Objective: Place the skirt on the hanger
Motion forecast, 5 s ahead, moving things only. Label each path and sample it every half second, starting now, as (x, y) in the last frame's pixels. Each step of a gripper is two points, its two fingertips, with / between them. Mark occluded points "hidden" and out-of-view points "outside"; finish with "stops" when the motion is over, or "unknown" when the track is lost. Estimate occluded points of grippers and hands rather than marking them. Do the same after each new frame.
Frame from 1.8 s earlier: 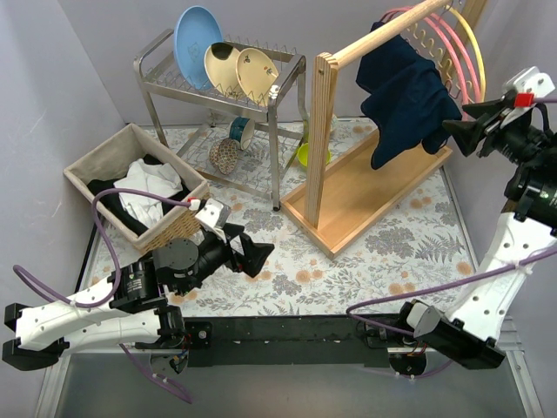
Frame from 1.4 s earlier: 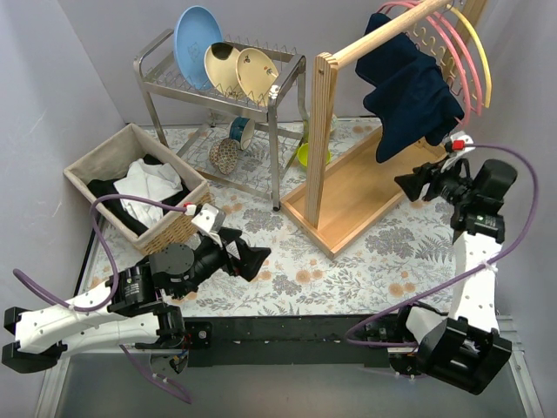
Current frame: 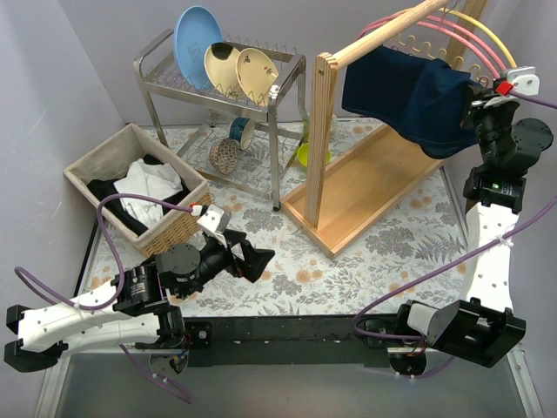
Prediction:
pink wavy-bar hanger: (438, 45) (443, 48) (441, 48) (440, 45) (438, 46) (439, 49) (442, 50) (442, 50) (439, 48) (433, 43) (427, 41)
dark blue denim garment: (413, 98) (428, 104) (413, 95) (413, 99) (412, 99) (408, 96) (410, 100) (412, 99) (410, 98) (403, 96) (396, 92)
pink wavy-bar hanger: (431, 50) (434, 53) (421, 52) (421, 49) (423, 51) (422, 55) (426, 57) (427, 57) (426, 56) (421, 55) (416, 53)
robot's right gripper: (471, 84)/(471, 84) (500, 121)/(500, 121) (506, 135)/(524, 137) (472, 118)/(492, 109) (479, 61)/(498, 54) (482, 49)/(497, 43) (478, 57)/(489, 52) (473, 67)/(483, 63) (472, 66)/(475, 65) (462, 53)/(465, 52) (444, 61)/(447, 60)

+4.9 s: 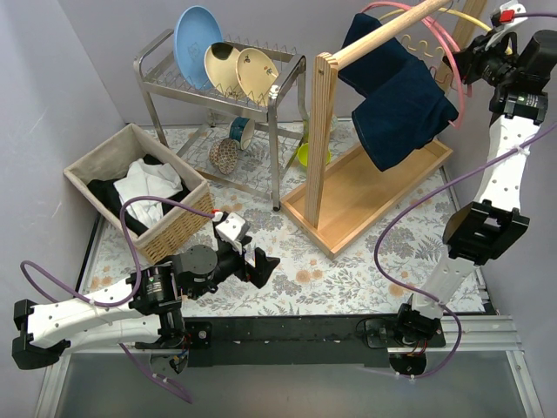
pink wavy-bar hanger: (428, 39) (439, 75) (462, 126) (462, 175) (438, 212) (401, 211) (372, 196) (367, 224) (358, 242) (344, 250) (330, 258)
dark blue denim garment: (398, 94) (404, 100) (409, 103) (402, 96) (402, 100) (407, 98) (410, 101) (411, 98) (410, 97) (406, 99) (403, 101)
pink wavy-bar hanger: (418, 54) (423, 58) (427, 63) (423, 61) (424, 63) (426, 60) (427, 59) (426, 57) (426, 58) stops
yellow wavy-bar hanger: (448, 37) (451, 41) (451, 47) (454, 49) (452, 51) (450, 52) (454, 51) stops
robot's left gripper: (252, 238)/(280, 258) (252, 239)/(280, 259) (254, 240)/(280, 260) (255, 240)/(281, 261) (255, 239)/(281, 262) (263, 236)/(287, 264) (262, 229)/(285, 262) (270, 222)/(284, 263) (280, 217)/(290, 262) (285, 215)/(293, 263) (271, 223)/(277, 263)
robot's right gripper: (446, 56)/(449, 54) (454, 97)/(456, 96) (481, 132)/(484, 131) (495, 188)/(499, 186) (460, 235)/(463, 233) (434, 236)/(437, 233) (413, 223)/(416, 220) (407, 258)/(410, 256) (393, 283)/(396, 281) (384, 304)/(387, 302) (368, 295)/(370, 291)

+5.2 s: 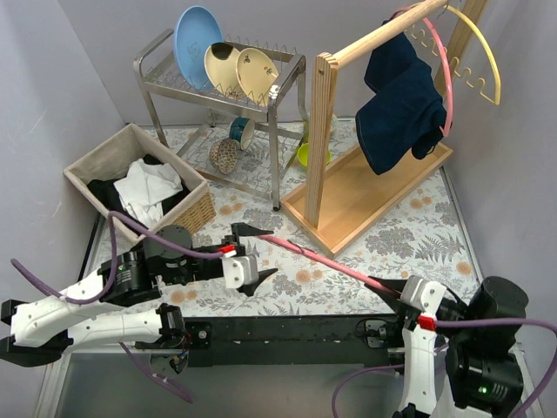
pink wavy-bar hanger: (324, 261) (320, 259) (313, 262) (301, 267) (270, 254) (225, 200) (212, 178) (210, 166) (209, 158) (199, 149) (214, 187)
dark blue denim garment: (401, 102) (406, 100) (407, 100) (410, 99) stops
robot's left gripper: (274, 234)/(279, 268) (282, 238)/(285, 258) (293, 249)/(294, 255) (276, 265)/(277, 269) (233, 243)/(235, 247) (191, 207)/(194, 209) (187, 193)/(191, 193) (188, 192)/(192, 191) (193, 193)/(196, 191) (177, 199)/(197, 189) (160, 204)/(190, 231)
robot's right gripper: (365, 279)/(366, 276) (364, 267)/(366, 263) (362, 267)/(363, 264) (361, 262)/(372, 230) (375, 222)/(400, 187) (367, 238)/(382, 202) (344, 236)/(342, 203) (255, 283)/(246, 242) (217, 250)/(224, 220) (227, 228)/(227, 228) (264, 247)/(264, 247)

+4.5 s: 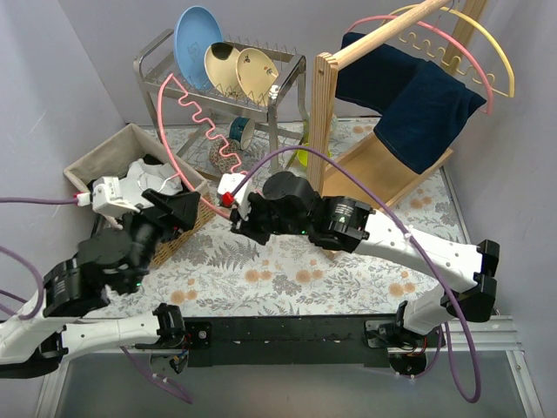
pink wavy-bar hanger: (198, 148) (215, 190) (223, 234) (228, 262) (233, 274) (245, 274) (262, 273) (288, 270) (312, 253) (308, 262) (306, 268)
robot's left gripper: (175, 200)/(197, 191) (162, 205)/(192, 235) (175, 223)/(195, 265) (205, 241)/(209, 260) (212, 274)/(213, 279) (240, 287)/(241, 291) (254, 288)/(254, 291) (268, 263)/(271, 292) (264, 238)/(273, 278) (283, 247)/(284, 253) (285, 259)/(286, 263)
robot's right gripper: (230, 227)/(230, 227) (266, 249)/(266, 249) (295, 279)/(295, 279) (304, 292)/(304, 292) (304, 283)/(301, 276) (301, 276)/(292, 257) (296, 265)/(291, 252) (314, 261)/(313, 258) (325, 254)/(325, 251) (322, 256)/(322, 254) (320, 258)/(318, 248)

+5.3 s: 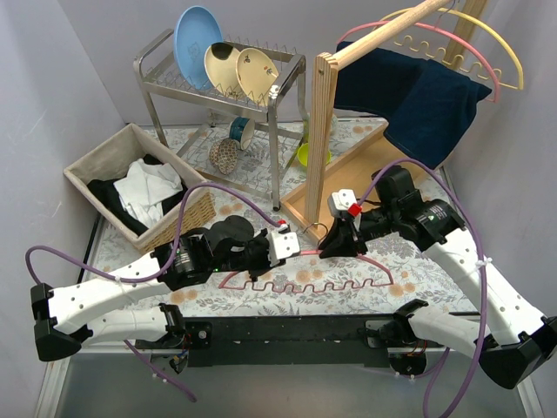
pink wavy-bar hanger: (306, 271) (307, 270) (316, 264) (325, 258) (326, 256) (326, 255) (326, 255) (326, 255) (327, 250) (346, 231) (368, 210)
white skirt: (148, 190) (148, 190) (148, 190) (148, 190) (148, 190) (148, 190) (145, 186) (141, 182) (147, 148) (178, 172) (213, 204)
robot's left gripper: (285, 259)/(286, 262) (285, 257)/(285, 261) (269, 222)/(289, 254) (202, 180)/(241, 191) (131, 159)/(158, 141) (155, 179)/(168, 167) (170, 178)/(173, 175) (145, 138)/(146, 137) (120, 81)/(121, 80) (121, 43)/(122, 43) (192, 130)/(192, 130)
robot's right gripper: (318, 255)/(317, 250) (317, 260)/(315, 252) (324, 249)/(324, 247) (334, 241)/(334, 240) (335, 240)/(335, 239) (336, 239)/(336, 238) (336, 239)/(337, 237) (336, 239)/(336, 238) (338, 234)/(338, 232) (347, 218)/(348, 216) (380, 190)/(381, 188)

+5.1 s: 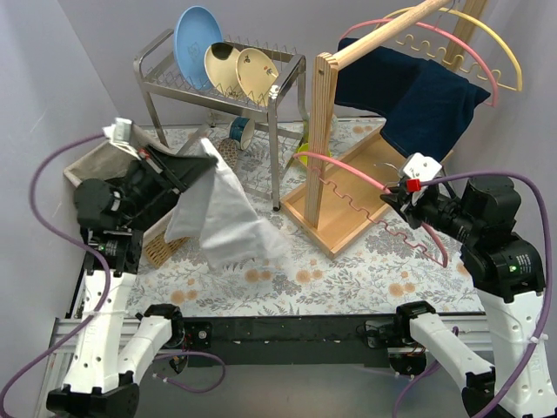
pink wavy-bar hanger: (374, 205) (370, 214) (348, 232) (345, 229) (347, 219) (348, 218) (346, 224) (346, 226) (346, 227) (343, 229) (339, 231)
white skirt: (223, 213) (274, 253) (280, 268) (278, 271) (277, 272) stops
robot's left gripper: (215, 157)/(216, 157) (288, 237)/(288, 236) (247, 285)/(248, 284) (223, 290)/(240, 281) (244, 266)/(262, 262) (259, 247)/(276, 247) (271, 239)/(275, 240) (264, 235)/(275, 236) (270, 236)/(273, 236) (268, 235)/(270, 235) (271, 252)/(273, 252)
robot's right gripper: (382, 191)/(383, 190) (375, 201)/(376, 199) (356, 220)/(357, 218) (347, 224)/(348, 223) (350, 208)/(351, 206) (360, 205)/(361, 203) (356, 211)/(357, 210) stops

